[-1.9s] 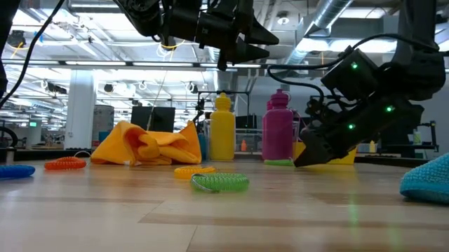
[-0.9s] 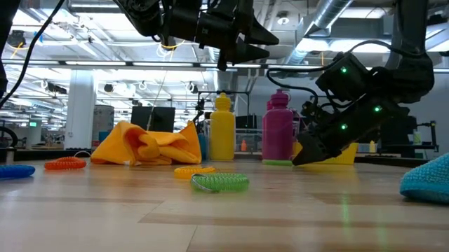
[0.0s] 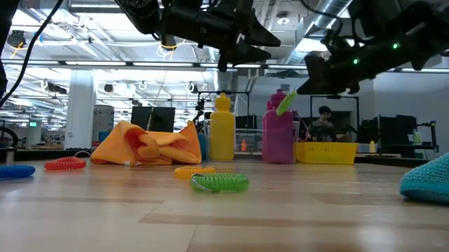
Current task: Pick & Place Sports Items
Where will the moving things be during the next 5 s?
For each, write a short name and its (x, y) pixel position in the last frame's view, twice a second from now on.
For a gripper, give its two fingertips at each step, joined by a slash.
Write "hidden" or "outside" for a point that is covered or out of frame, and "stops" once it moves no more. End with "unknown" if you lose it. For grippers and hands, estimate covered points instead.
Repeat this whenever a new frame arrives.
green spiral coil wristband: (286, 103) (302, 96) (311, 98) (314, 104) hidden hidden hidden hidden hidden hidden hidden
robot's left gripper: (271, 55)/(279, 43) (273, 59)/(282, 46) (273, 63)/(282, 49) (272, 67)/(280, 53) (271, 68)/(280, 54) (272, 52)/(279, 36) (228, 18)/(236, 9) outside (220, 7)/outside outside outside
robot's right gripper: (298, 93)/(298, 93) (313, 81)/(313, 81) (324, 89)/(324, 89) (320, 95)/(321, 95) (314, 94)/(316, 94) (288, 61)/(289, 62) (288, 71)/(288, 73) (305, 82)/(304, 84) (271, 116)/(270, 116) (225, 151)/(224, 150) (223, 155)/(218, 155)

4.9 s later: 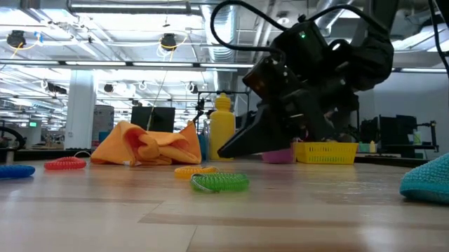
orange spiral coil wristband: (195, 172) (193, 172) (183, 172) (175, 171) (193, 143) (230, 98) (275, 91) (311, 94) (316, 109) (316, 117) (316, 121)
robot's left gripper: outside outside outside outside outside outside (179, 12)/(191, 8) (187, 37)/(199, 31) (190, 49)/(201, 41) stops
robot's right gripper: (222, 155)/(218, 154) (224, 153)/(216, 153) (193, 184)/(185, 181) (192, 187)/(190, 186) (201, 133)/(200, 134) (234, 83)/(235, 84) (290, 98)/(291, 98) (319, 93)/(321, 93) (322, 110)/(324, 110) (315, 118)/(321, 118) (313, 118)/(323, 117)

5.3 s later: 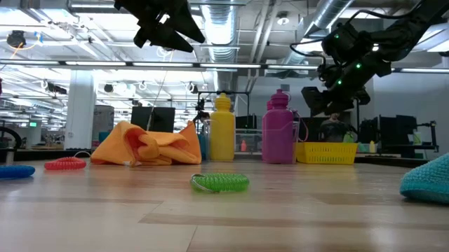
green spiral coil wristband: (220, 183) (220, 183) (220, 183) (220, 183) (220, 183) (220, 183) (216, 180) (201, 169) (191, 174) (188, 177) (185, 178)
robot's left gripper: (193, 49)/(203, 40) (195, 44)/(206, 36) (198, 41)/(208, 32) (198, 46)/(209, 38) (199, 46)/(210, 39) (204, 49)/(213, 39) (204, 46)/(213, 35) (204, 42)/(213, 31) stops
robot's right gripper: (312, 115)/(324, 114) (303, 95)/(316, 94) (281, 56)/(291, 55) (292, 25)/(277, 38) (309, 69)/(279, 80) (254, 141)/(235, 142) (236, 178)/(211, 172) (230, 187)/(210, 179) (225, 185)/(213, 180) (219, 176)/(207, 172) (206, 145)/(194, 143)

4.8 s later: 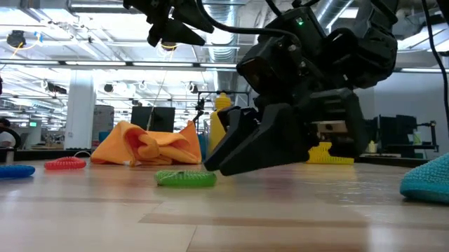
green spiral coil wristband: (185, 178) (185, 178) (185, 178) (182, 179) (178, 179) (170, 179) (161, 179) stops
robot's right gripper: (220, 170)/(206, 167) (200, 143)/(189, 139) (195, 146)/(177, 144) (214, 175)/(192, 169) (203, 182)/(186, 174) (204, 182)/(189, 176) (195, 178)/(195, 178) (188, 168)/(188, 168) (193, 172)/(188, 170) (186, 140)/(166, 141) (176, 126)/(158, 128)

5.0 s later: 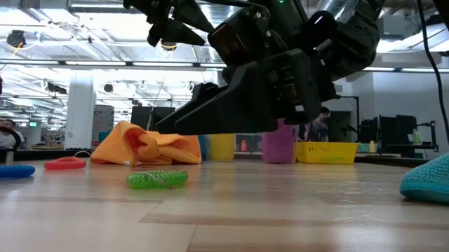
green spiral coil wristband: (158, 179) (158, 179) (147, 179) (126, 178) (128, 178) (130, 177) (145, 164) (213, 99) (280, 34) (330, 49) (334, 93)
robot's left gripper: (204, 42)/(212, 31) (204, 42)/(212, 31) (204, 42)/(212, 31) (204, 43)/(212, 32) (203, 44)/(212, 33) (203, 44)/(212, 33) (200, 39)/(208, 29) (183, 15)/(189, 5) (202, 3)/outside (215, 11)/(223, 5) (218, 21)/(223, 9)
robot's right gripper: (176, 126)/(158, 128) (179, 141)/(162, 137) (185, 148)/(165, 141) (145, 195)/(131, 180) (150, 201)/(140, 192) (145, 196)/(144, 194) (152, 167)/(151, 166) (177, 95)/(178, 95) (287, 33)/(288, 33) (339, 44)/(341, 44) (332, 94)/(333, 94)

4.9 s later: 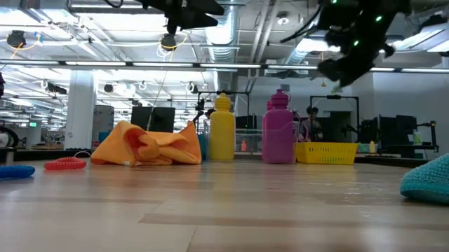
green spiral coil wristband: (337, 89) (320, 110) hidden hidden hidden hidden hidden hidden hidden hidden hidden
robot's left gripper: (217, 22)/(223, 12) (217, 17)/(222, 4) (217, 11)/outside (217, 10)/outside outside outside outside outside (221, 2)/outside (208, 23)/(209, 12) (131, 52)/(126, 39)
robot's right gripper: (343, 84)/(345, 83) (327, 106)/(329, 106) (327, 108)/(329, 108) (324, 108)/(332, 107) (322, 107)/(331, 105) (320, 105)/(329, 104) (321, 101)/(330, 100) (307, 74)/(316, 71) (296, 32)/(286, 39) (312, 40)/(290, 50) (315, 60)/(291, 70)

